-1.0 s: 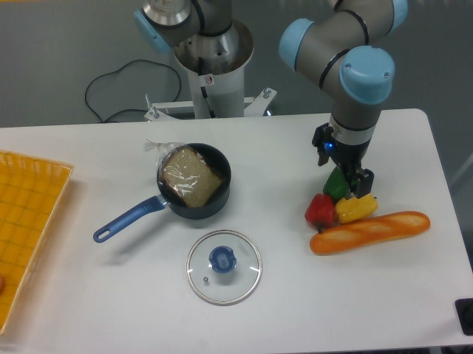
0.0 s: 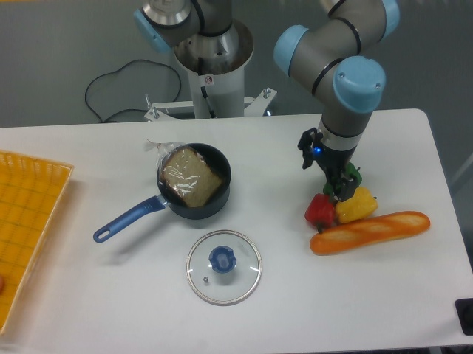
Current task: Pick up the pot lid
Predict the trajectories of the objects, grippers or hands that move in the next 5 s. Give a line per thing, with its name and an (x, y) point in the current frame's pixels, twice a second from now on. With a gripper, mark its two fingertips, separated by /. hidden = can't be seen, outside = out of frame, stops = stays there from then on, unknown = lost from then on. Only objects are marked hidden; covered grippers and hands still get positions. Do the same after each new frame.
gripper: (333, 199)/(309, 169) (318, 200)/(285, 177) (292, 224)/(261, 198) (279, 250)/(251, 221) (262, 258)/(241, 225) (248, 263)/(230, 229) (241, 268)/(224, 234) (237, 274)/(219, 241) (235, 277)/(217, 243) (230, 276)/(214, 242) (230, 275)/(214, 242)

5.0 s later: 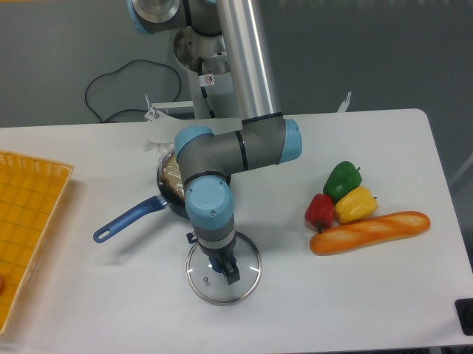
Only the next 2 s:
glass pot lid with blue knob: (224, 267) (222, 263) (223, 264) (230, 262) (246, 254)
gripper: (230, 275)/(214, 242) (228, 272)/(216, 247) (227, 271)/(217, 250) (232, 271)/(222, 250) (252, 263)/(239, 241)

